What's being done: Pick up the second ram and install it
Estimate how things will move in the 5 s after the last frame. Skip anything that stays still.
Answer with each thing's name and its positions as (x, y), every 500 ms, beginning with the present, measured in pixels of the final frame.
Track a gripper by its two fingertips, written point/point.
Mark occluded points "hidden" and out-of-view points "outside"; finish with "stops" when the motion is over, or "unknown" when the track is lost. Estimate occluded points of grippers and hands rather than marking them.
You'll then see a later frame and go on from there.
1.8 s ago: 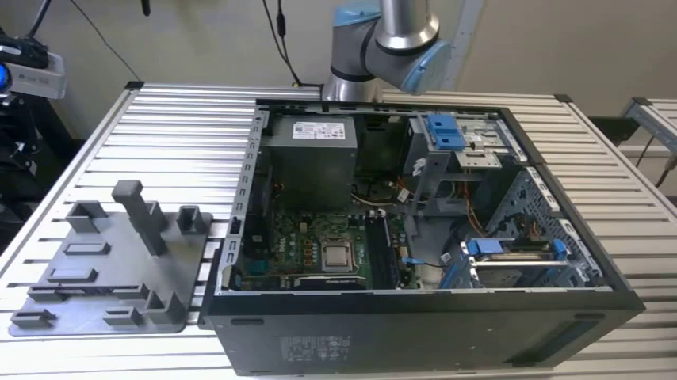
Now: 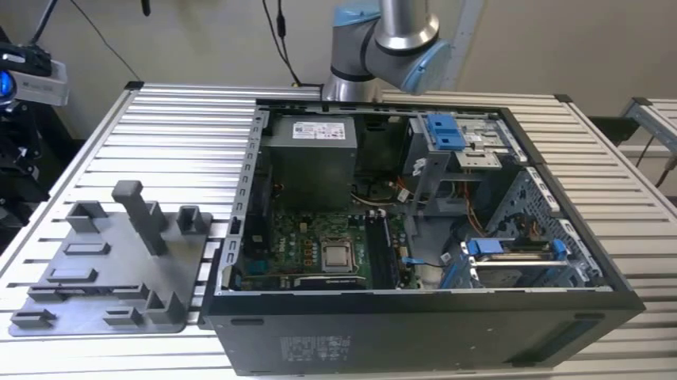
gripper: (36, 204)/(18, 228) (38, 206)/(20, 230) (42, 211)/(25, 235) (46, 215)/(30, 239) (50, 220)/(34, 244) (53, 224)/(38, 247) (57, 229)/(42, 253) (59, 236)/(44, 260) (64, 240)/(49, 264) stops

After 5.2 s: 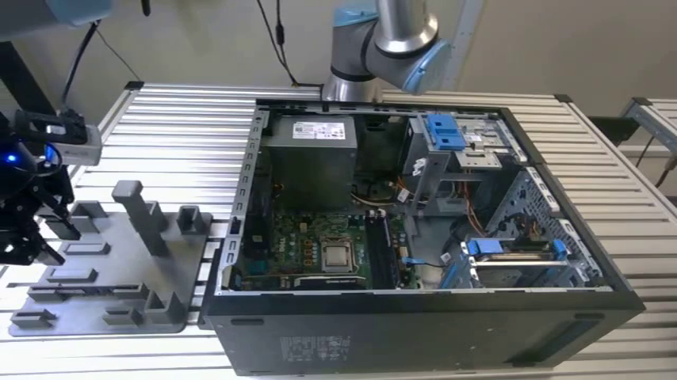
gripper: (68, 243)/(54, 266) (73, 245)/(60, 269) (74, 248)/(60, 271) (76, 251)/(63, 274) (79, 254)/(66, 278) (81, 257)/(69, 281) (83, 261)/(71, 284) (85, 265)/(73, 288) (85, 269)/(74, 292) (86, 274)/(75, 297) (88, 277)/(78, 300)

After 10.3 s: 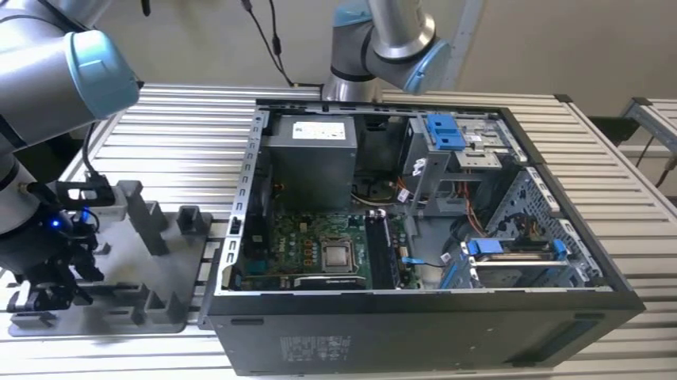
gripper: (95, 281)/(84, 309) (93, 288)/(87, 303) (93, 290)/(88, 302) (91, 293)/(89, 298) stops

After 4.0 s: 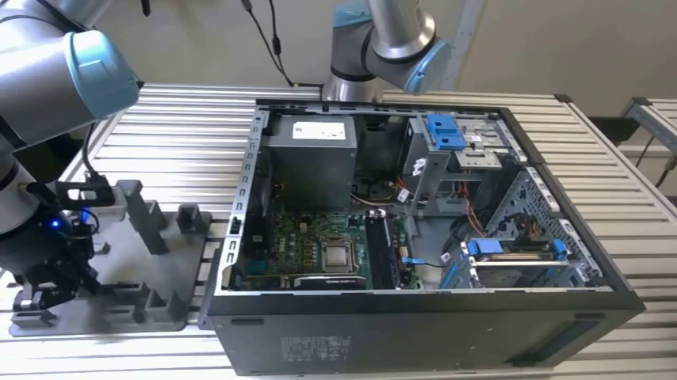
RAM stick: (88, 290) (86, 288) (85, 286) (83, 285) (82, 283) (80, 280) (78, 278) (76, 276) (74, 273) stops
gripper: (91, 294)/(89, 297) (89, 293)/(88, 296) (88, 291)/(86, 294) (86, 290)/(85, 293) (85, 287)/(83, 290) (83, 285)/(82, 288) (81, 283)/(80, 286) (78, 280)/(77, 283) (76, 278)/(74, 281) stops

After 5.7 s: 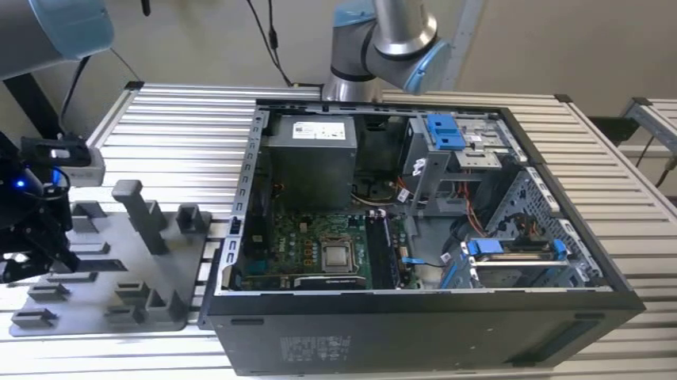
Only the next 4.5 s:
RAM stick: (68, 266) (66, 264) (64, 262) (61, 260) (58, 258) (56, 255) (53, 251) (50, 248) (47, 245) (44, 242)
gripper: (69, 271)/(68, 274) (67, 269)/(66, 272) (65, 267)/(64, 271) (63, 265)/(62, 268) (61, 263)/(59, 266) (58, 260)/(57, 263) (55, 257)/(53, 260) (52, 254)/(50, 257) (49, 251)/(47, 254) (46, 248)/(44, 251)

